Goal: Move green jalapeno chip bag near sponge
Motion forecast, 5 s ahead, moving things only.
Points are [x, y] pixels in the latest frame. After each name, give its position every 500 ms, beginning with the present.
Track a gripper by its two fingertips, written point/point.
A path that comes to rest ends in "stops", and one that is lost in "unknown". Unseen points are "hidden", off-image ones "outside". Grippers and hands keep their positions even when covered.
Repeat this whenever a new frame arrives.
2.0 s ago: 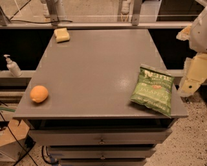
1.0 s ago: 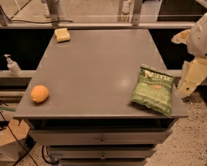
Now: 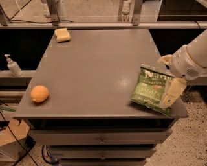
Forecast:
robot gripper: [158, 61]/[161, 106] [155, 67]/[158, 106] [152, 73]/[155, 105] [150, 76]/[152, 103] [151, 76]/[151, 99] [151, 75]/[151, 99] [152, 75]/[151, 98] [152, 75]/[151, 97] [151, 75]/[151, 99] [149, 73]/[151, 101] [146, 63]/[151, 100]

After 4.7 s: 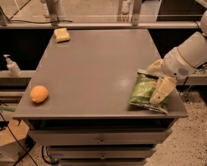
green jalapeno chip bag: [151, 91] [151, 91] [151, 91] [151, 91] [148, 88] [144, 84] [140, 79] [133, 67] [124, 48] [123, 46] [113, 46]
robot gripper: [147, 70]/[151, 102] [146, 59]/[150, 99] [146, 56]/[150, 98] [146, 61]/[148, 97] [144, 65]/[145, 92] [142, 66]/[142, 84] [139, 68]/[138, 77] [132, 55]/[132, 64] [124, 37]/[124, 45] [124, 35]/[123, 43] [115, 36]/[114, 44]

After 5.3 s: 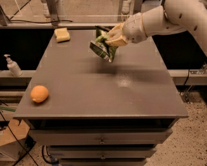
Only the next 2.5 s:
green jalapeno chip bag: [104, 43] [98, 39] [91, 38] [86, 39] [85, 41] [84, 42]
robot gripper: [107, 34]/[105, 42] [100, 32]/[98, 38] [93, 31]/[92, 37] [88, 31]/[86, 37] [86, 25]/[83, 42] [85, 19]/[81, 46]

